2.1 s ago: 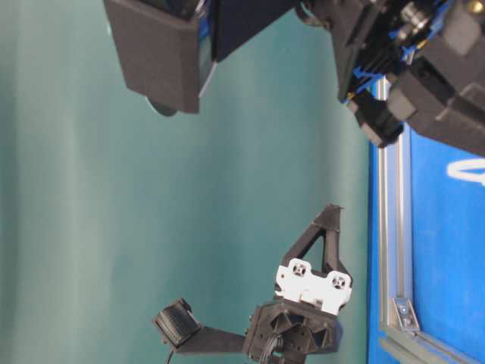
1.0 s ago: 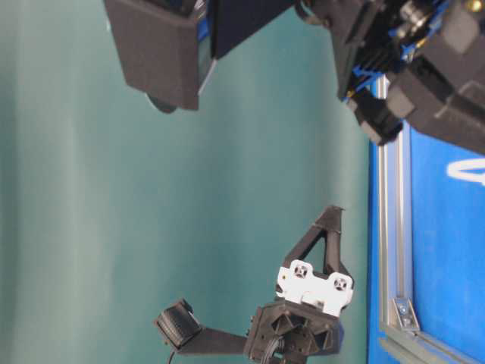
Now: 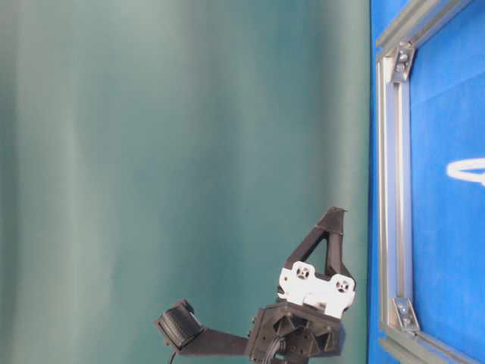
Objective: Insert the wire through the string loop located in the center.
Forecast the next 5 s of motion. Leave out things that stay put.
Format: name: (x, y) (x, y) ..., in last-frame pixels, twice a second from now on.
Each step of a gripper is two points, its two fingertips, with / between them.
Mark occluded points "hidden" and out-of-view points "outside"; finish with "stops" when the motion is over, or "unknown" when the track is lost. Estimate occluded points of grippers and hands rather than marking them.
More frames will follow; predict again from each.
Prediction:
black USB cable: hidden (482, 95) (462, 114) (460, 115) (473, 112) (473, 113) (473, 113) (473, 113) (471, 116) (475, 158) (476, 185)
right gripper: outside (477, 32)/(483, 27) (448, 55)/(460, 48) (446, 57)/(458, 49) (461, 55)/(473, 47) (460, 56)/(473, 48) (460, 56)/(473, 48) (460, 56)/(473, 48) (457, 58)/(470, 50) (467, 119)/(479, 112) (469, 156)/(483, 148)

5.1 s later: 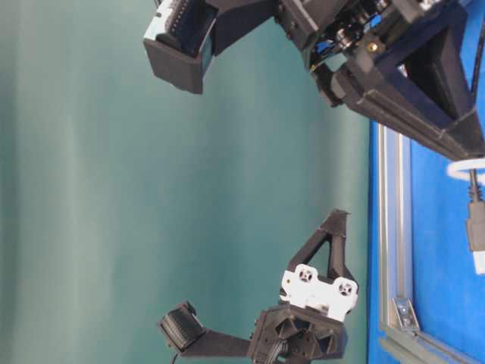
left gripper: (347, 213)/(343, 212) (385, 225)/(379, 222) (417, 234)/(408, 231) (419, 234)/(411, 231) (448, 241)/(413, 231) (474, 232)/(459, 223) (483, 226)/(477, 218) (483, 226)/(477, 218) (483, 226)/(477, 218) (483, 213)/(482, 207) (483, 213)/(482, 206)

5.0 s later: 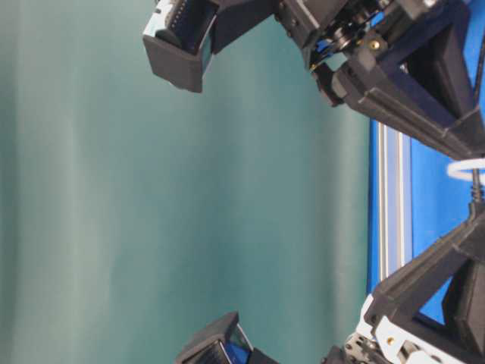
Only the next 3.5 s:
black USB cable: (477, 190) (475, 190) (475, 235) (478, 324) hidden hidden hidden hidden
left gripper: (483, 213)/(482, 206) (483, 212)/(482, 206) (483, 304)/(480, 302) outside outside outside outside outside
right gripper: (469, 162)/(483, 152) (460, 162)/(483, 134) (470, 152)/(483, 119) (465, 150)/(483, 118) (465, 150)/(483, 118) (464, 150)/(483, 117) (446, 147)/(473, 113) (380, 135)/(424, 102)

